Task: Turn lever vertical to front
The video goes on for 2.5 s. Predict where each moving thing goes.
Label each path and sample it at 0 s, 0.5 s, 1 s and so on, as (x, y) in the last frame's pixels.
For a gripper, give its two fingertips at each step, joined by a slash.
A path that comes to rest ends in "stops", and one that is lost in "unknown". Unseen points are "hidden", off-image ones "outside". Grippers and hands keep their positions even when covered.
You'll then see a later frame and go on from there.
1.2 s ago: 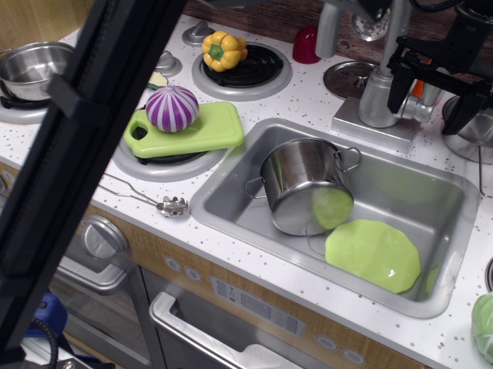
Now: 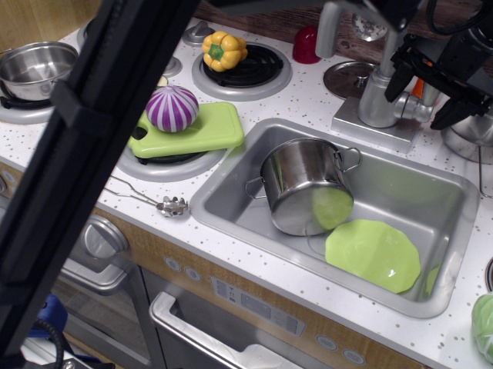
silver faucet lever: (428, 92) (428, 92) (428, 92) (427, 95) (421, 108) (415, 120)
black gripper: (389, 100)/(434, 128) (396, 83)/(440, 109) (418, 69)/(451, 85) (424, 76)/(446, 85) (415, 105)/(433, 112) (407, 134)/(419, 139)

